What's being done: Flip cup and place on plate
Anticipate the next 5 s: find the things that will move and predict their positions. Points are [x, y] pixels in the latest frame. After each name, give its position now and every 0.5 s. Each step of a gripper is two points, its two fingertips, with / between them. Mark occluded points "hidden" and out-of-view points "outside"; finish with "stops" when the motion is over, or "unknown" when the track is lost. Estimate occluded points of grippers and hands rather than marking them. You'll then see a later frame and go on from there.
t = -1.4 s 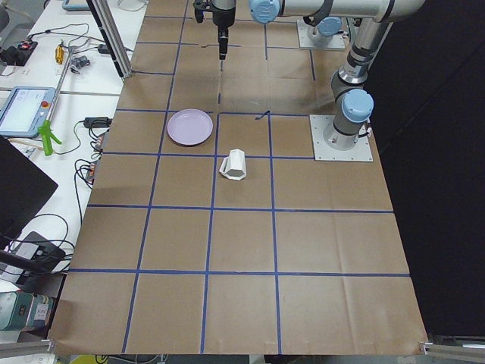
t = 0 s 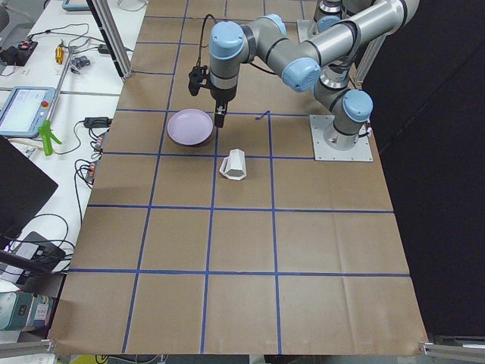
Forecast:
white faceted cup: [234, 165] [234, 165] [234, 165] [234, 165] [234, 165] [219, 147] [203, 128] [194, 118] stops
black robot gripper: [218, 127]/[219, 121] [219, 165]/[220, 158] [224, 174]/[225, 173] [232, 167]/[233, 174] [233, 167]/[233, 171] [218, 146]/[219, 148] [203, 123]/[203, 122] [195, 112]/[196, 110] [194, 111]/[196, 109] [194, 111]/[196, 109] [197, 101]/[199, 98]

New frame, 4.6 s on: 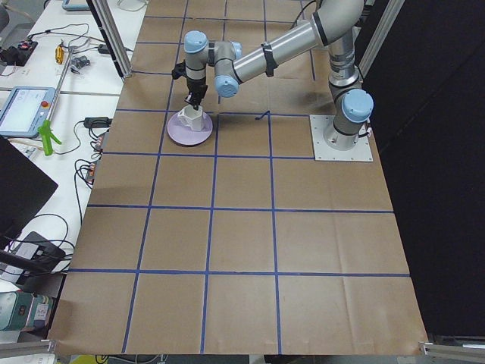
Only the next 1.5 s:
black robot gripper: [194, 111]/[196, 108] [198, 98]/[200, 95] [202, 85]/[204, 81] [205, 76]/[207, 71]

